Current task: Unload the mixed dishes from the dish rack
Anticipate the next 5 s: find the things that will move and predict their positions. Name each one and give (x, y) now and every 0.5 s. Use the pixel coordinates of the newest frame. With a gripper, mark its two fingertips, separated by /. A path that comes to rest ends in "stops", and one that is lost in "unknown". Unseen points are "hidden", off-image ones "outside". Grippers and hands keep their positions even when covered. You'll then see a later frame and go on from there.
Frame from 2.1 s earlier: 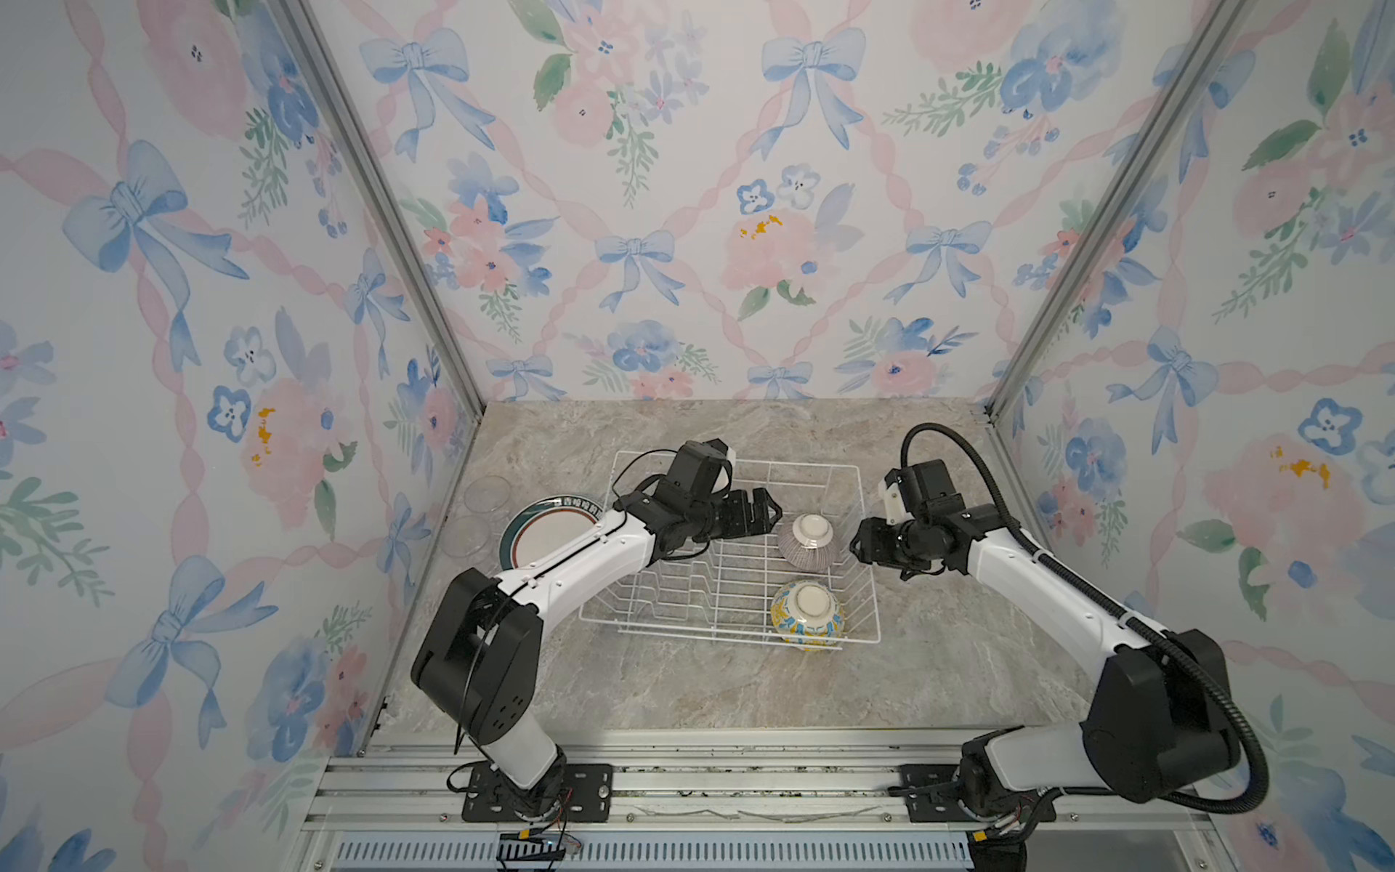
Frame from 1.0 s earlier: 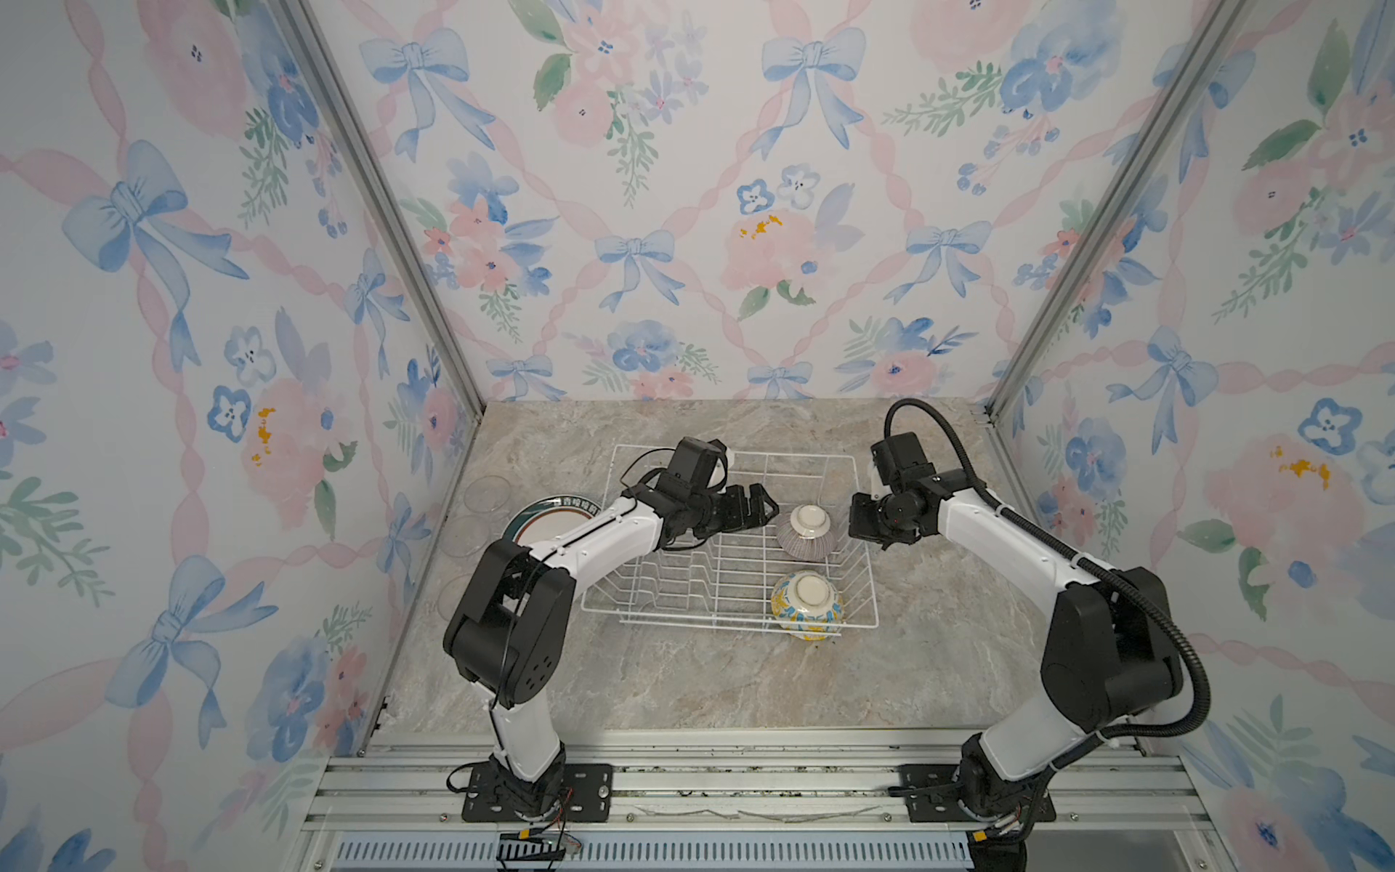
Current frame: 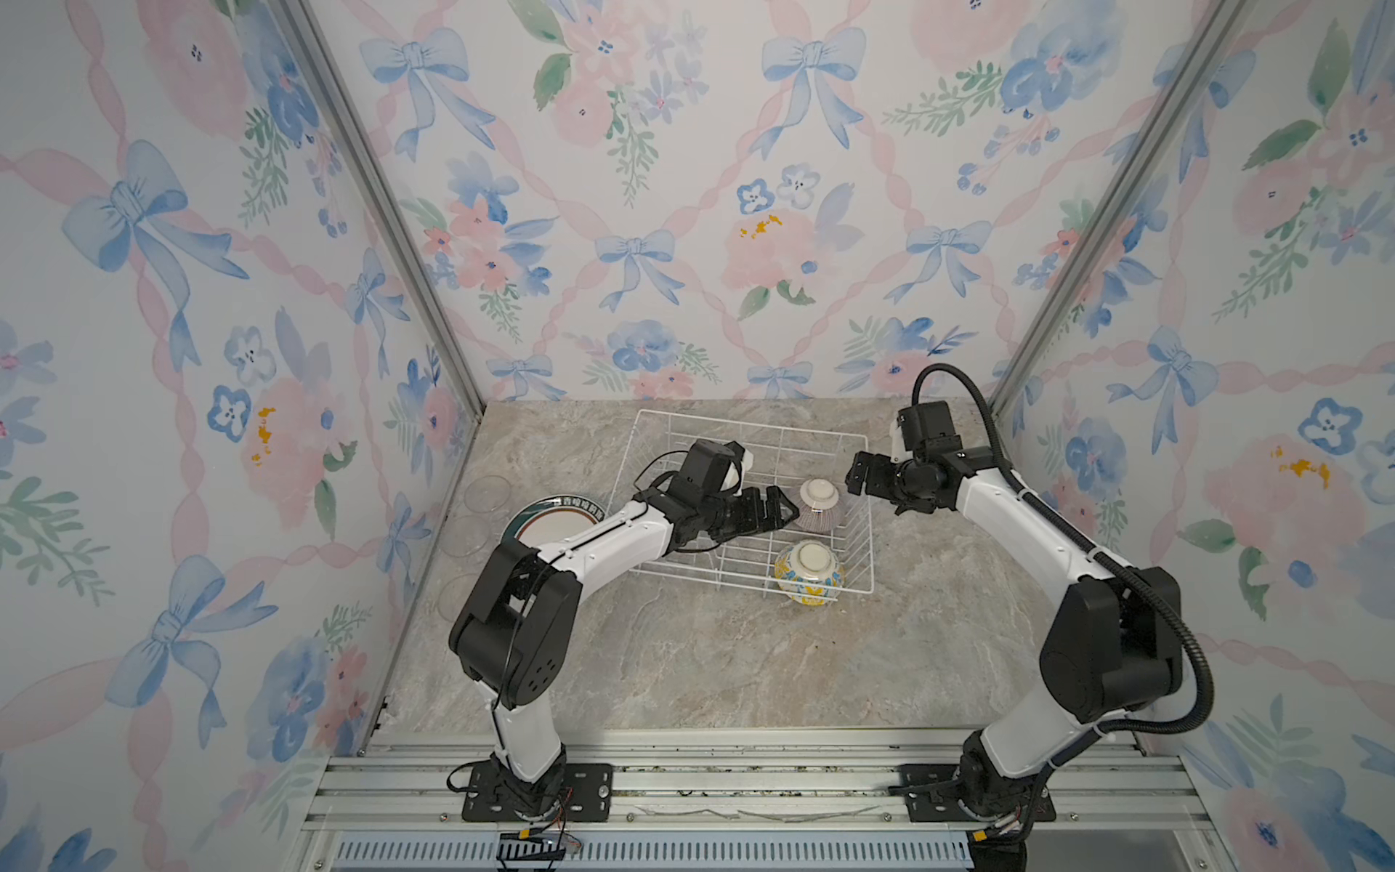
robot's left gripper: (756, 525)/(798, 514) (769, 548)/(810, 535) (771, 564)/(812, 551) (770, 571)/(811, 557) (776, 572)/(817, 559) (781, 573)/(820, 557) (785, 565)/(817, 552) (806, 548)/(825, 539) (820, 557)/(834, 550) (837, 544)/(842, 542) (842, 539)/(845, 538)
robot's right gripper: (849, 479)/(898, 493) (865, 488)/(915, 501) (873, 487)/(924, 500) (874, 496)/(925, 508) stops

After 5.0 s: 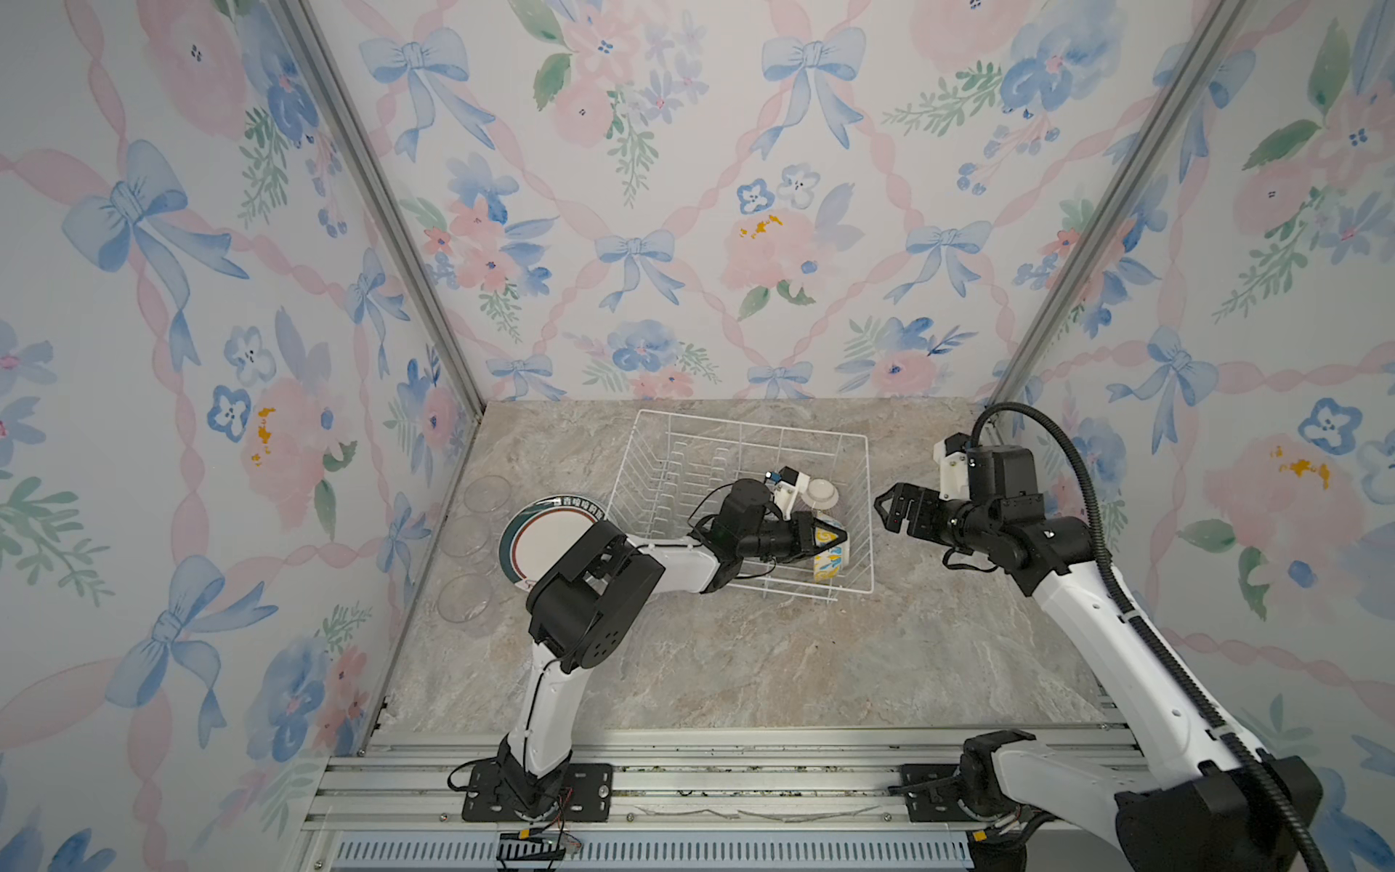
yellow and blue patterned bowl: (824, 554) (816, 546) (791, 523) (740, 487) (693, 460) hidden hidden hidden hidden hidden hidden
robot's left gripper: (842, 539)/(845, 538) (840, 536)/(843, 535) (819, 522)/(822, 521) (781, 478)/(784, 478) (665, 425)/(669, 424) (599, 432)/(603, 431) (585, 436)/(588, 435) (582, 455)/(585, 454) (578, 454)/(590, 452) (570, 450)/(597, 447) (568, 432)/(607, 423)
robot's right gripper: (877, 502)/(928, 516) (876, 502)/(927, 515) (869, 496)/(917, 509) (845, 485)/(890, 493) (842, 488)/(886, 495) (843, 492)/(889, 499) (847, 496)/(893, 503) (848, 499)/(895, 507) stops

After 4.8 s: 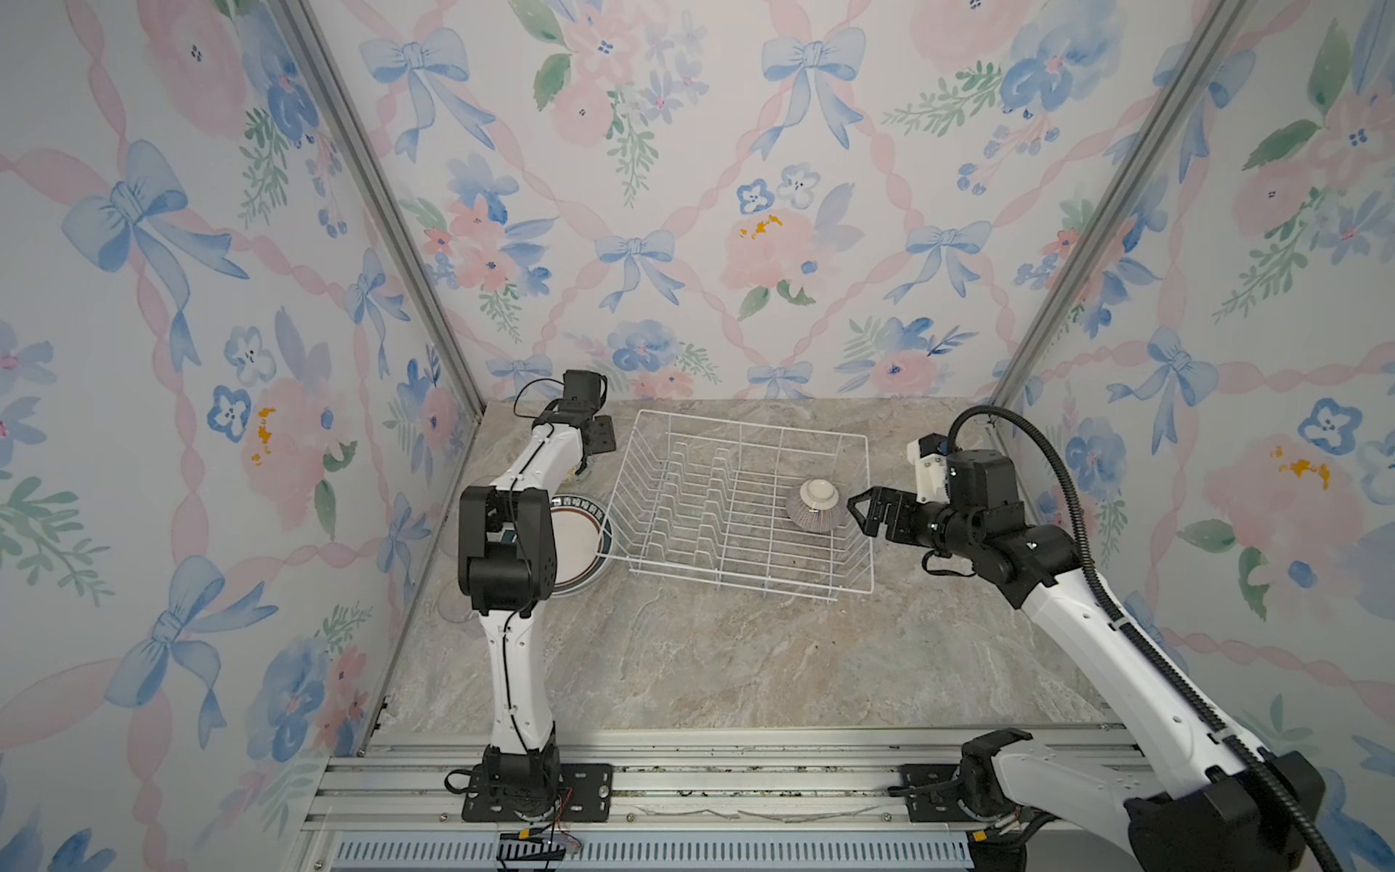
robot's left gripper: (567, 442)/(603, 436) (597, 424)/(640, 416) (692, 430)/(737, 428) (757, 463)/(796, 460) (767, 482)/(804, 477) (774, 489)/(808, 483) (779, 496)/(811, 488) (784, 501)/(815, 491) (790, 499)/(819, 486) (799, 499)/(825, 486) (815, 494)/(831, 484)

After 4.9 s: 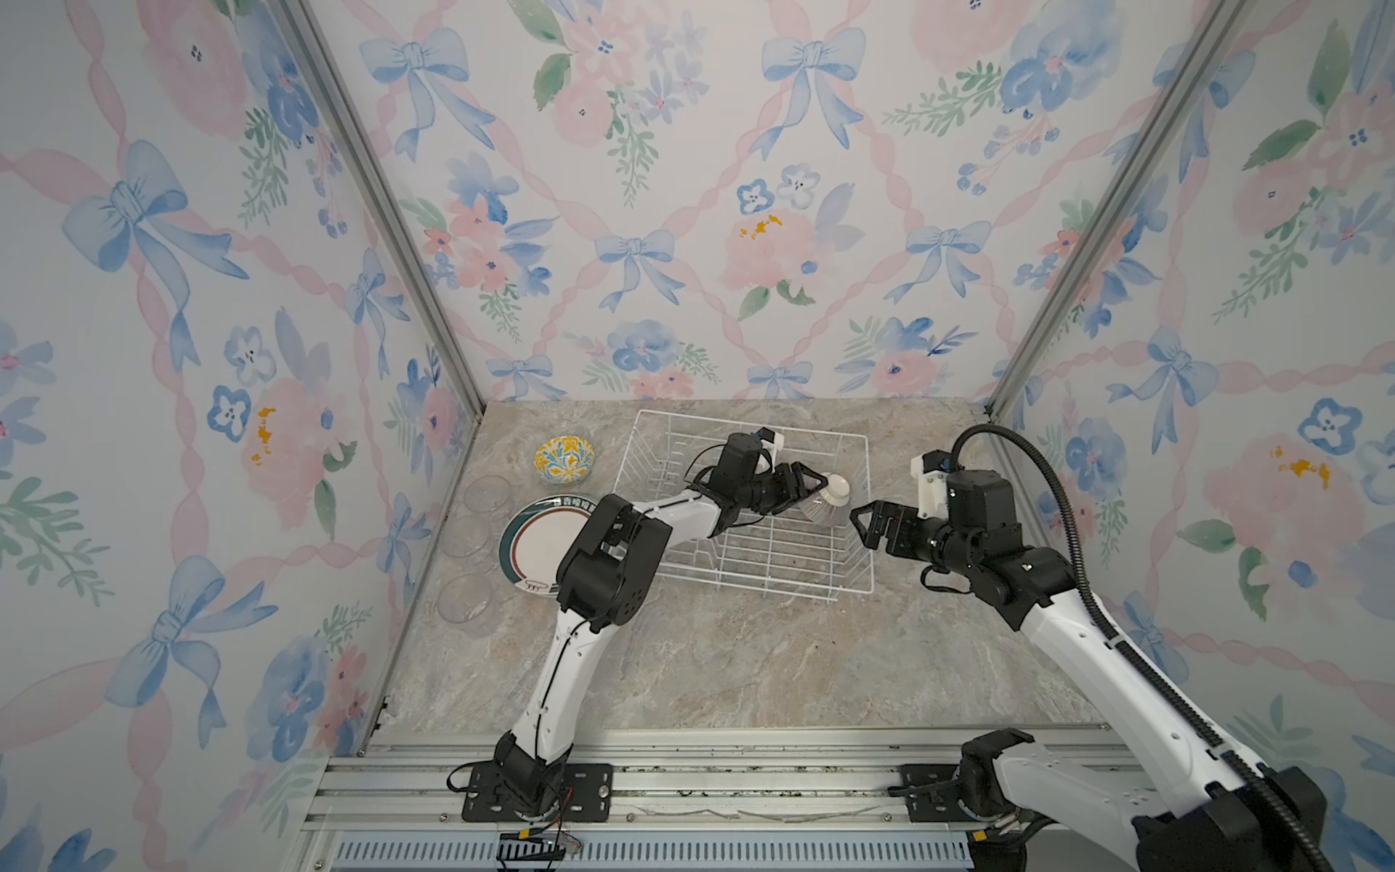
robot's left gripper: (809, 494)/(829, 483) (828, 488)/(837, 483) (836, 482)/(839, 480) (837, 480)/(839, 479) (835, 480)/(837, 479) (827, 480)/(829, 480) (818, 482)/(821, 482) (802, 468)/(805, 468) (753, 444)/(756, 444) (677, 435)/(680, 434) (624, 433)/(627, 433)

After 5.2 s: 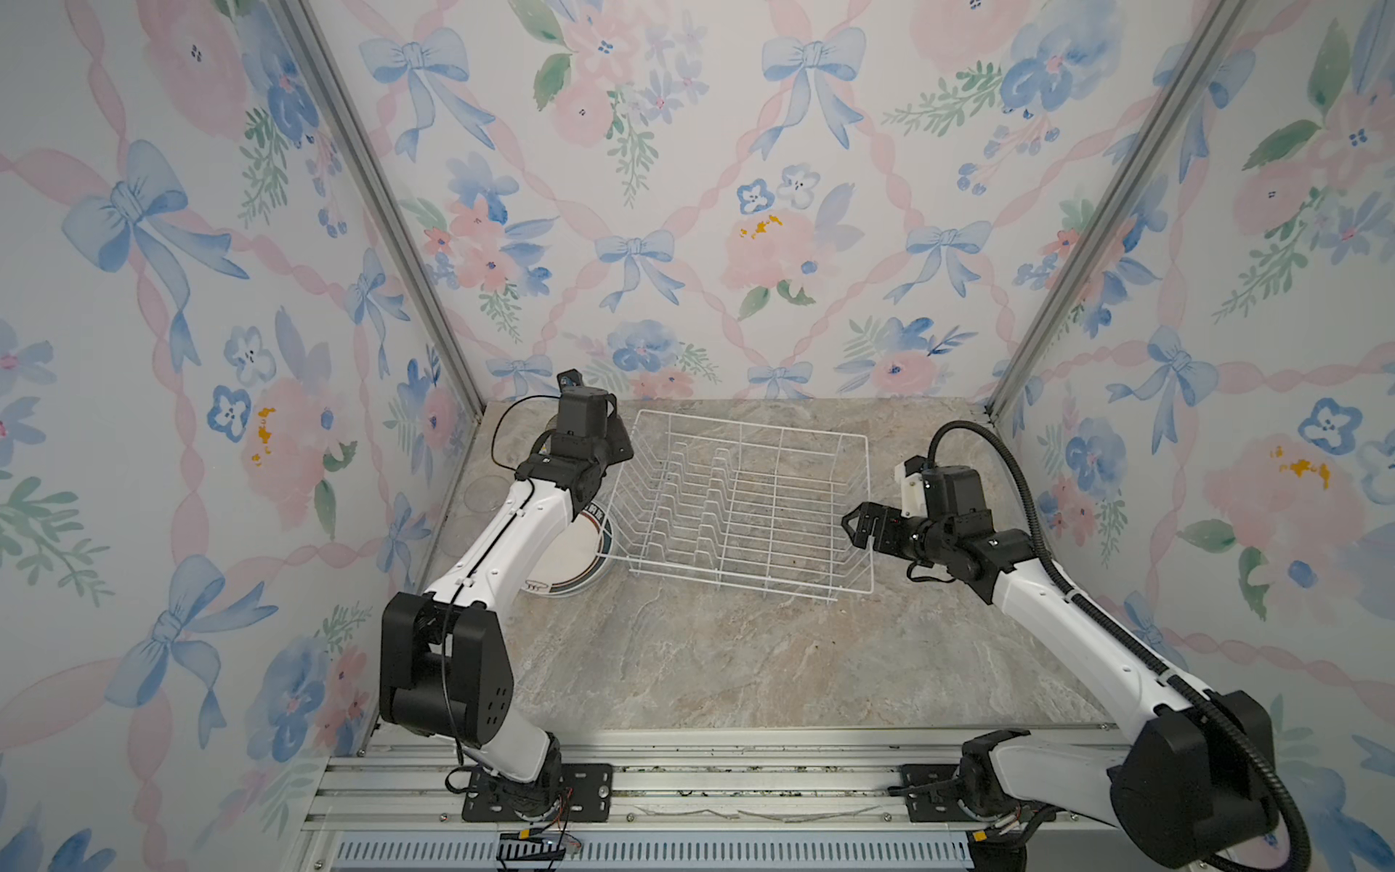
robot's left gripper: (606, 433)/(608, 432) (588, 431)/(591, 430) (588, 438)/(591, 437) (586, 438)/(589, 437) (586, 449)/(588, 449) (586, 450)/(589, 450) (583, 451)/(592, 449) (576, 451)/(597, 448) (554, 442)/(603, 434) (547, 464)/(600, 452) (538, 500)/(592, 489)
robot's right gripper: (844, 521)/(890, 533) (846, 519)/(891, 531) (852, 517)/(898, 529) (855, 517)/(902, 530) (854, 519)/(901, 532) (853, 521)/(900, 533) (852, 523)/(899, 537) (852, 526)/(900, 539) (856, 517)/(903, 529) (905, 504)/(962, 518) (949, 528)/(1009, 550)

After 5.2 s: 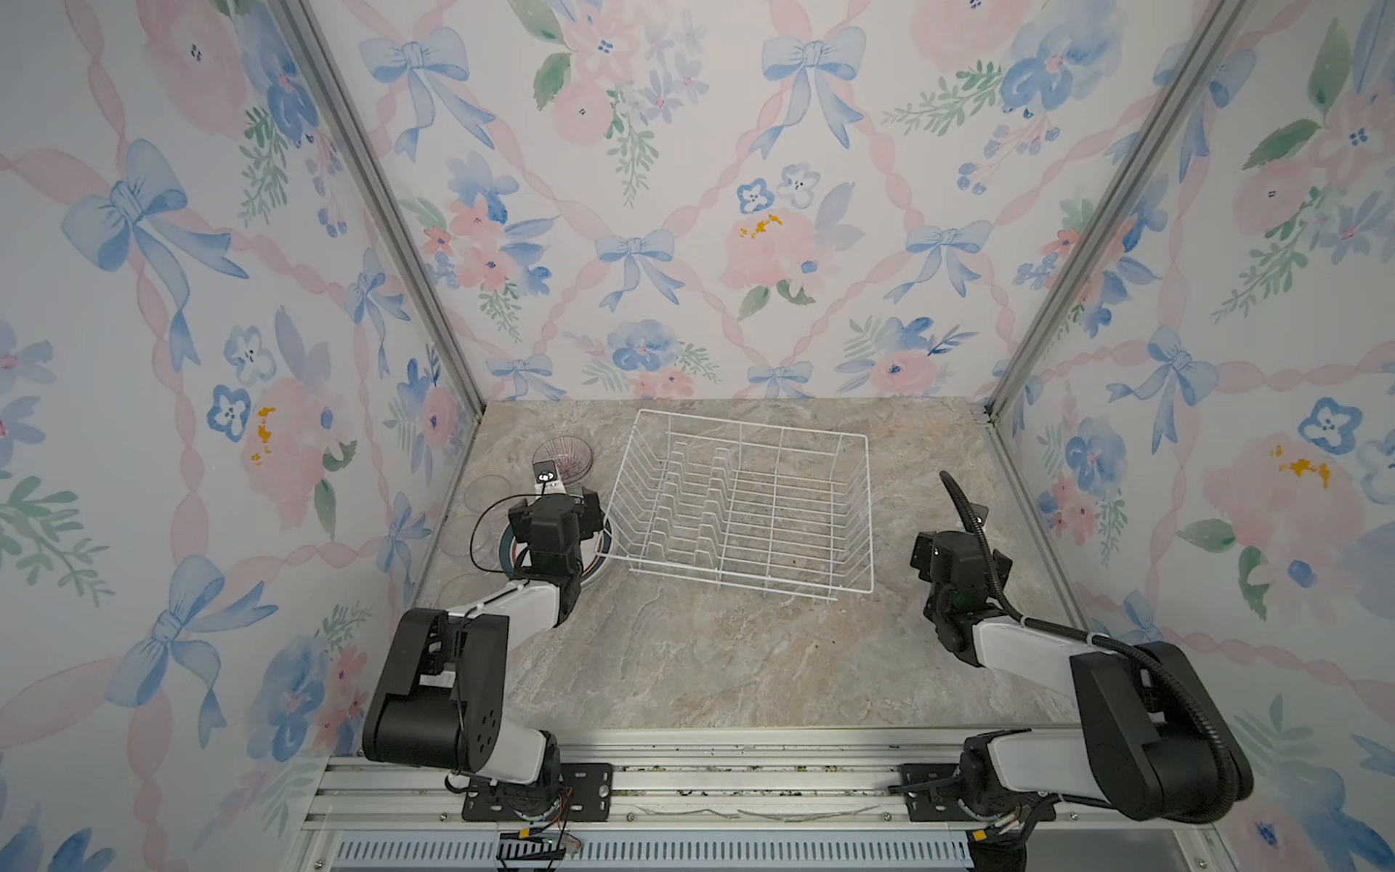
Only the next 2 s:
robot's left gripper: (529, 502)/(584, 492) (524, 520)/(579, 512) (530, 522)/(584, 516) (537, 532)/(591, 529) (538, 529)/(593, 528)
robot's right gripper: (936, 536)/(993, 553) (933, 518)/(989, 534) (915, 514)/(972, 523) stops

